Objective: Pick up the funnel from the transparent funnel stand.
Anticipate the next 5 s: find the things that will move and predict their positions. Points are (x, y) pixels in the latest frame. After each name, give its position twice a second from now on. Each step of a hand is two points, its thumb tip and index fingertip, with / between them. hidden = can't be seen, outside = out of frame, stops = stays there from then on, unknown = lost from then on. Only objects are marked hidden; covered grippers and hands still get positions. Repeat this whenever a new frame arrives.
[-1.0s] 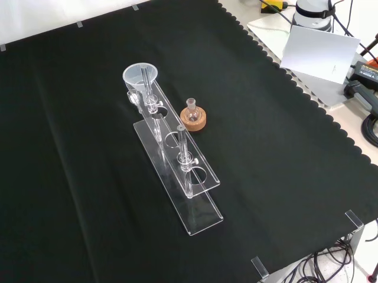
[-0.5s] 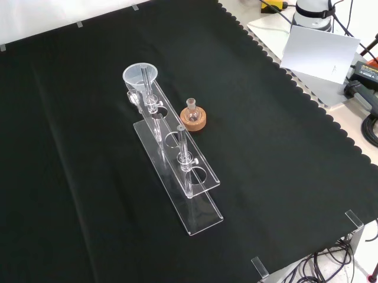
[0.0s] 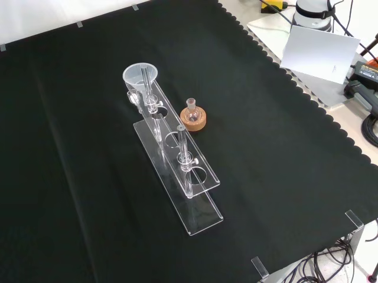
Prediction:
white five-fingered robot hand: outside outside outside outside (159, 43)/(109, 35) (166, 63)/(108, 62) (169, 67)/(112, 74) (168, 71)/(114, 80) (167, 76)/(114, 87) (167, 81)/(113, 93) (169, 90)/(113, 103)

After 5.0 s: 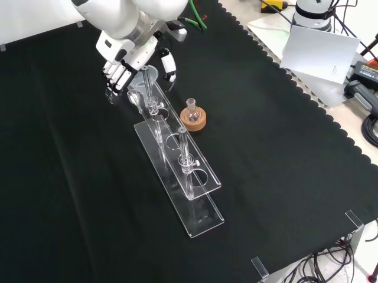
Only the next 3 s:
translucent plastic funnel: (142, 81) (141, 81) (141, 81) (145, 80) (146, 62) (156, 37) (166, 24)
white five-fingered robot hand: (169, 90)/(113, 103) (162, 78)/(110, 88) (164, 80)/(111, 90) (166, 80)/(123, 86) (170, 67)/(124, 65) (182, 44)/(134, 38) (193, 30)/(144, 24)

